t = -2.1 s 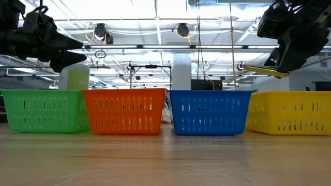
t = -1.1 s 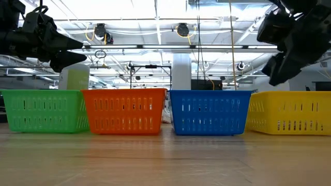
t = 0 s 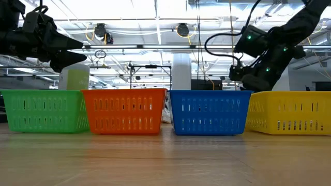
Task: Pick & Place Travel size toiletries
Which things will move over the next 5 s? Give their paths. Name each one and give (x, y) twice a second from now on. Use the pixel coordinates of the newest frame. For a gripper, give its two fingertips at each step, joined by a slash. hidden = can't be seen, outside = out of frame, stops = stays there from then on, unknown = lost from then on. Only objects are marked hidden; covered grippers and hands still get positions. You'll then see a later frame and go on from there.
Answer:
clear plastic toiletry case: hidden hidden hidden hidden hidden hidden hidden hidden hidden (247, 75) (266, 75)
robot's right gripper: (237, 114)/(240, 114) (247, 119)/(249, 118) (253, 110)/(257, 109) (255, 113)/(260, 111) (256, 118)/(262, 116) (259, 119)/(262, 117) (258, 118)/(259, 117) (251, 111)/(252, 110) (238, 89)/(238, 90) (252, 71)/(250, 73) (276, 74)/(273, 78)

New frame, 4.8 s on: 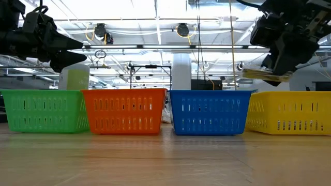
robot's right gripper: (274, 74)/(271, 77) (277, 73)/(272, 79) (269, 68)/(262, 76) (219, 58)/(219, 62) (217, 91)/(222, 92) (219, 115)/(224, 115) (234, 118)/(238, 115) (239, 118)/(242, 116) (247, 119)/(250, 117) (245, 119)/(247, 118) (246, 118)/(246, 118)

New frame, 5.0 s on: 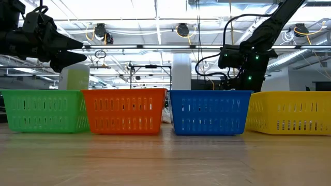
thin dark-backed blister pack: hidden hidden hidden hidden hidden (239, 76) (275, 80) (272, 83) hidden hidden hidden
robot's right gripper: (246, 118)/(246, 118) (243, 118)/(244, 118) (243, 118)/(243, 118) (241, 118)/(242, 117) (228, 99)/(228, 99) (238, 70)/(238, 70) (274, 78)/(273, 79) (274, 78)/(268, 82) (275, 77)/(267, 82) (271, 73)/(263, 79) (264, 71)/(257, 77)

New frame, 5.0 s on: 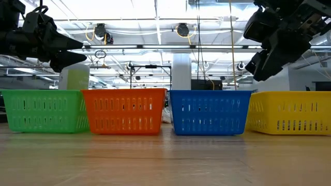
robot's right gripper: (264, 71)/(257, 77) (263, 70)/(256, 76) (263, 70)/(256, 75) (263, 70)/(256, 75) (263, 70)/(256, 75) (228, 65)/(226, 68) (218, 101)/(222, 100) (217, 111)/(221, 110) (219, 114)/(224, 113) (226, 115)/(230, 112) (224, 117)/(225, 115)

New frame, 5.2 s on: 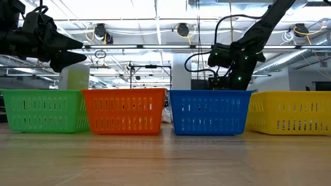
robot's right gripper: (225, 119)/(226, 117) (226, 121)/(226, 120) (223, 110)/(223, 109) (235, 82)/(234, 83) (262, 91)/(260, 92) (265, 93)/(263, 95) (265, 91)/(260, 95) (217, 76)/(217, 80) (215, 114)/(217, 113) (230, 120)/(231, 118) (234, 119)/(234, 117)

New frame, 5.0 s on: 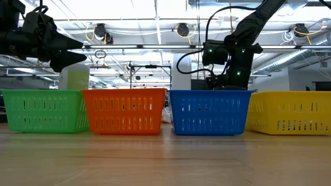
robot's right gripper: (234, 119)/(234, 117) (234, 118)/(234, 117) (234, 118)/(234, 117) (234, 118)/(234, 118) (229, 103)/(229, 102) (228, 95)/(228, 95) (240, 93)/(240, 93) (255, 84)/(255, 84) (271, 93)/(270, 94) (272, 92)/(268, 94) (262, 85)/(257, 88)

